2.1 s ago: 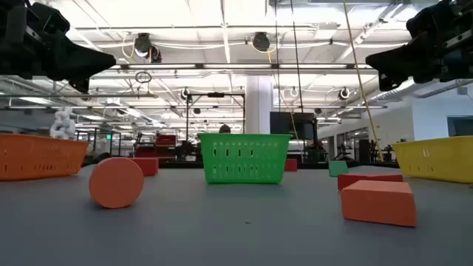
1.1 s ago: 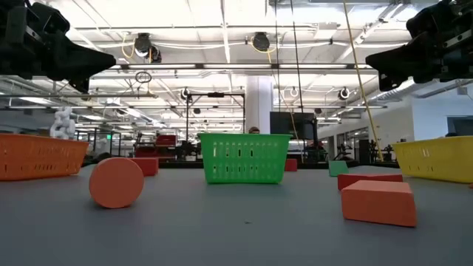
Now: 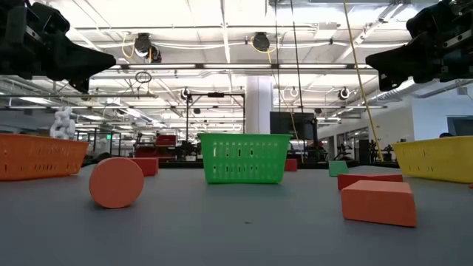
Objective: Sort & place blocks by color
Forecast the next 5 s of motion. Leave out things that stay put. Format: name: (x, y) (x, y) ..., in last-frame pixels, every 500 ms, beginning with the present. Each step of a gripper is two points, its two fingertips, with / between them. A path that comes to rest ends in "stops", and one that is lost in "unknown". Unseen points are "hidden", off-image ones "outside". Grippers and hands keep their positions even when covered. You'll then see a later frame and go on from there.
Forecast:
robot's left gripper: (115, 61)/(113, 59) (115, 61)/(113, 59) (115, 61)/(113, 59) (115, 47)/(113, 44) (115, 42)/(112, 39) (126, 48)/(126, 44) (162, 52)/(168, 47) (180, 45)/(187, 42) (167, 73)/(176, 73) stops
robot's right gripper: (370, 70)/(370, 70) (370, 70)/(370, 70) (370, 67)/(370, 67) (369, 57)/(369, 57) (364, 40)/(363, 41) (347, 21)/(343, 35) (295, 53)/(296, 56) (260, 64)/(265, 65) (277, 111)/(285, 108) (285, 146)/(293, 141) (287, 157)/(295, 152)

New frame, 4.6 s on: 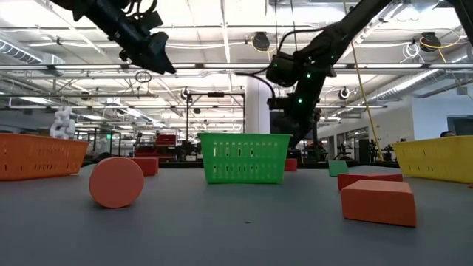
red rectangular block: (287, 165) (287, 165) (286, 159) (282, 150) (312, 104) (365, 91) (428, 116) hidden hidden hidden hidden
robot's left gripper: (166, 73)/(175, 73) (164, 75)/(173, 76) (161, 78)/(171, 79) (162, 78)/(171, 79) (163, 77)/(172, 78) (161, 79)/(170, 79) (160, 80)/(169, 81) (159, 81)/(169, 81) (162, 82)/(170, 81) (161, 83)/(170, 81) (165, 93)/(174, 92)
robot's right gripper: (286, 151)/(294, 146) (287, 157)/(296, 152) (291, 165)/(297, 163) (291, 142)/(292, 141) (321, 97)/(322, 97) (380, 87)/(381, 88) (458, 108)/(458, 109) (466, 117)/(467, 117) (371, 86)/(373, 91) (306, 82)/(311, 85) (263, 64)/(270, 65)

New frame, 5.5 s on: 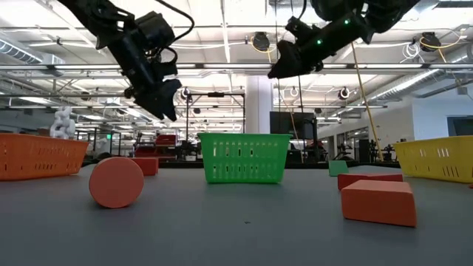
orange block: (149, 166) (149, 166) (149, 166) (149, 166) (152, 164) (181, 137) (225, 87) (238, 118) (245, 171) stops
robot's left gripper: (164, 119)/(175, 120) (146, 139)/(163, 139) (143, 157)/(161, 156) (140, 170)/(158, 172) (148, 169)/(155, 171) (180, 149)/(187, 149) (236, 88)/(242, 82) (238, 118)/(245, 115) (242, 119)/(257, 113) (223, 126)/(240, 122) (219, 145)/(238, 143)
robot's right gripper: (271, 74)/(279, 75) (274, 66)/(283, 68) (274, 66)/(282, 67) (274, 66)/(282, 67) (274, 66)/(282, 67) (286, 65)/(294, 65) (313, 52)/(322, 53) (322, 40)/(332, 44) stops

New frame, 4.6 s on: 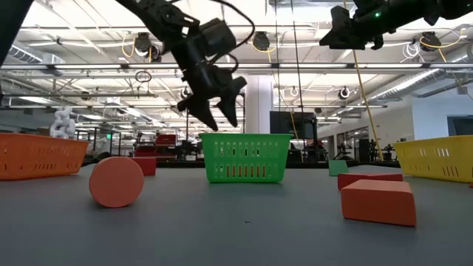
flat green block: hidden hidden hidden hidden hidden hidden hidden (183, 102) (133, 102) (91, 116) (70, 117)
robot's left gripper: (218, 130)/(236, 126) (220, 149)/(239, 146) (225, 156)/(243, 159) (229, 160)/(248, 162) (229, 168)/(247, 171) (234, 168)/(240, 170) (227, 144)/(233, 145) (184, 93)/(189, 94) (136, 112)/(139, 116) (96, 118)/(102, 119) (62, 120)/(67, 122)

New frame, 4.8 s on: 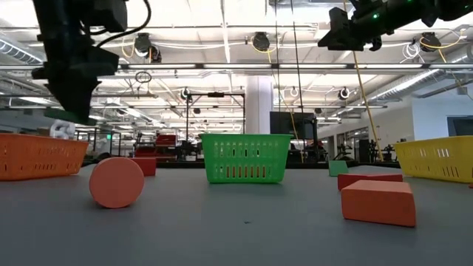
red block: (143, 166) (143, 166) (143, 166) (143, 166) (143, 166) (143, 166) (143, 166) (143, 166) (143, 166) (165, 134) (202, 79)
robot's left gripper: (79, 121)/(84, 122) (53, 119)/(59, 120) (50, 118)/(60, 120) (56, 119)/(70, 120) (116, 128)/(129, 126) (131, 130)/(144, 128) (128, 140)/(140, 141) (130, 161)/(143, 164) (124, 170)/(136, 174) (126, 172)/(131, 174) (196, 91)/(200, 87)
robot's right gripper: (320, 42)/(329, 45) (320, 43)/(329, 46) (320, 43)/(329, 46) (320, 43)/(329, 46) (319, 43)/(329, 46) (313, 53)/(322, 55) (309, 56)/(318, 57) (309, 55)/(318, 57) (309, 55)/(318, 57) (309, 55)/(318, 57) (280, 30)/(285, 38)

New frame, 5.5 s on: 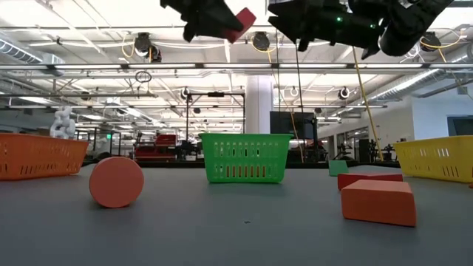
red block: (239, 25) (249, 21) (250, 22) (250, 24) (266, 53) (300, 65) (316, 80) (328, 93) stops
robot's left gripper: (238, 36)/(241, 29) (250, 34)/(254, 28) (254, 25)/(257, 18) (248, 27)/(255, 18) (222, 42)/(233, 36) (211, 57)/(220, 53) (206, 60)/(217, 56) (205, 57)/(219, 52) stops
robot's right gripper: (269, 8)/(270, 18) outside/(255, 6) outside/(248, 10) (247, 10)/(247, 15) (259, 42)/(261, 45) (292, 57)/(295, 59) (305, 73)/(309, 75) (315, 87)/(318, 88) stops

